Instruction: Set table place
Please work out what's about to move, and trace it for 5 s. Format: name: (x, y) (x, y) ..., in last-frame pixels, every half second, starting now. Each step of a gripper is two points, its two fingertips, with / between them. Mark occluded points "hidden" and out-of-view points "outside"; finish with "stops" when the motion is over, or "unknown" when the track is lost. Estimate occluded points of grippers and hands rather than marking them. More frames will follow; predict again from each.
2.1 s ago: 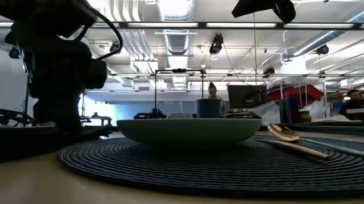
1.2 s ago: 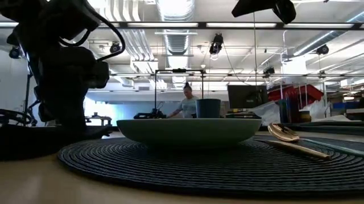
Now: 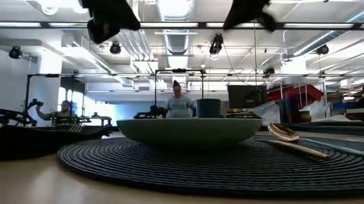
blue cup: (208, 114) (208, 114) (208, 114) (211, 113) (214, 113) (246, 110) (287, 106) (307, 105) (299, 109) (296, 110) (293, 111)
left gripper: (138, 29)/(98, 43) (108, 53)/(77, 53) (100, 79)/(96, 78) (98, 81)/(94, 80) (96, 82)/(92, 81) stops
right gripper: (224, 29)/(272, 31) (225, 31)/(254, 28) (214, 63)/(207, 57) (213, 88)/(208, 84) (211, 113)/(209, 110) (242, 111)/(240, 109) (281, 103)/(280, 100) (301, 100)/(300, 97) (292, 104)/(292, 100) (288, 102)/(288, 99) (283, 100)/(285, 97)

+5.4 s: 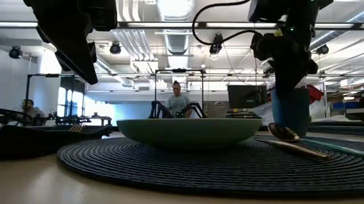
left gripper: (96, 84)/(92, 83) (97, 83)/(93, 82) (101, 81)/(97, 80) (104, 80)/(100, 79) outside outside outside (67, 2)/(63, 1) (72, 8)/(69, 6) (78, 16)/(75, 14) (80, 23)/(78, 20)
right gripper: (280, 99)/(282, 96) (279, 66)/(282, 65) (304, 56)/(308, 55) (299, 87)/(303, 86) outside outside outside outside (267, 5)/(269, 2) (268, 13)/(270, 11) (269, 28)/(271, 25)

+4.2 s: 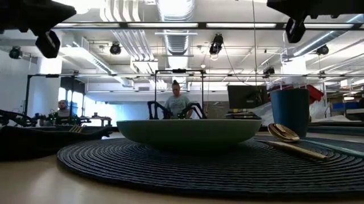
left gripper: (76, 12)/(73, 10) (79, 19)/(76, 16) (81, 25)/(79, 23) (83, 32)/(81, 29) (85, 35)/(83, 33) (85, 30)/(83, 27) (94, 42)/(92, 39) (97, 49)/(95, 46) (100, 56)/(97, 54) (101, 63)/(99, 61) (101, 68)/(99, 66)
right gripper: (267, 5)/(269, 2) (268, 19)/(270, 17) (270, 34)/(271, 31) (271, 47)/(272, 44) (272, 57)/(275, 54) (283, 65)/(284, 63) (287, 48)/(289, 46) (287, 50)/(289, 47) stops

